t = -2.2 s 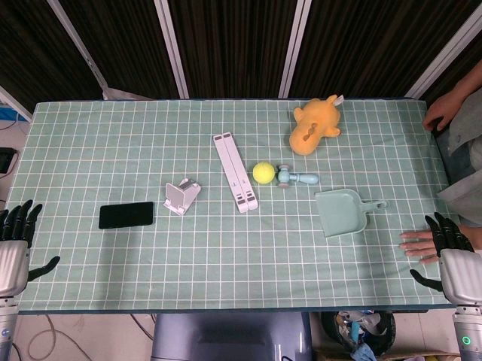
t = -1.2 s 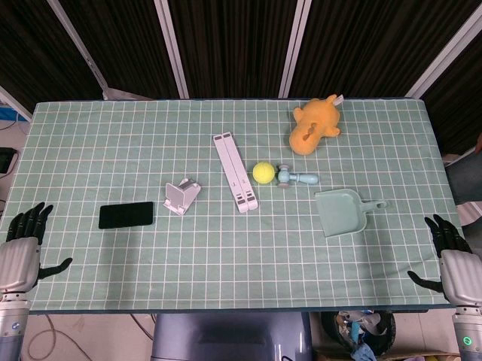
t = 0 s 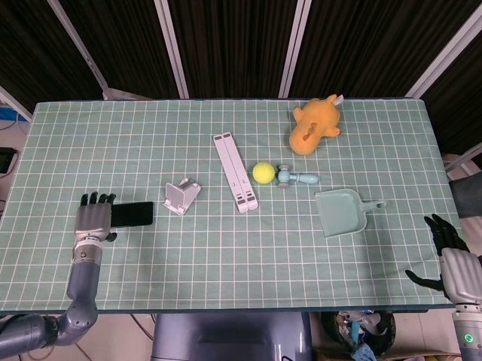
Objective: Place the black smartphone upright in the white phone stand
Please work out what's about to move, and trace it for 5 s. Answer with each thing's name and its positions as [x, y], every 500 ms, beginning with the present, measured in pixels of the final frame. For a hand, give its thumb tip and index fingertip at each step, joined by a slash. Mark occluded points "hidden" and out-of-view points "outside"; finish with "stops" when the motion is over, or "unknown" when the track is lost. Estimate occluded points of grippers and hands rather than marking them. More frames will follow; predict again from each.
black smartphone: [126, 215] [126, 215] [126, 215] [126, 215] [126, 215] [126, 214] [126, 213] [128, 210] [129, 203] [136, 194] [152, 188]
left robot hand: [115, 235]/[114, 195] [122, 232]/[120, 195] [126, 230]/[125, 196] [128, 229]/[127, 197] [129, 228]/[128, 198] [129, 227]/[128, 197] [129, 226]/[127, 197] [131, 224]/[129, 195] [133, 217]/[129, 188] [142, 207]/[134, 179] [160, 201]/[150, 175]

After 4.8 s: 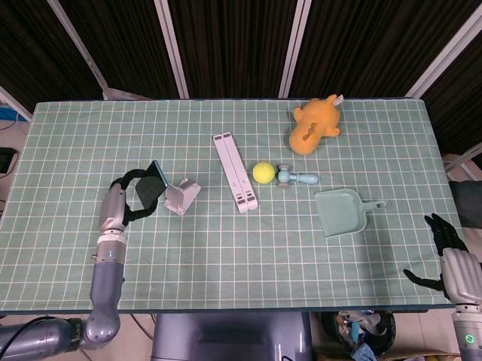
black smartphone: [149, 188] [157, 189] [151, 188] [160, 189] [169, 190] [172, 191] [172, 191] [171, 191] [172, 192] [174, 193] [176, 193]
left robot hand: [157, 200]/[146, 173] [166, 202]/[156, 179] [161, 202]/[149, 180] [170, 201]/[160, 180] [180, 201]/[167, 181] [182, 203]/[169, 183] [182, 202]/[169, 183] [180, 203]/[167, 183] [181, 203]/[168, 183] [182, 205]/[169, 185] [184, 206]/[154, 178]

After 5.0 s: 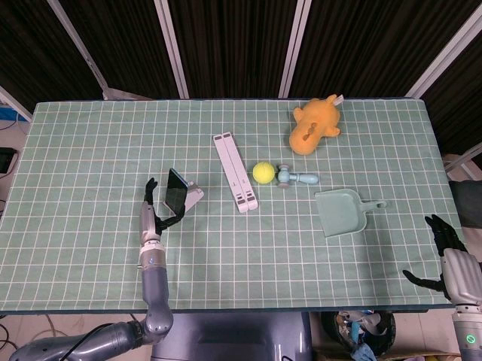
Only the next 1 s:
left robot hand: [184, 206]/[154, 178] [182, 209]/[151, 174] [111, 217]/[89, 171]

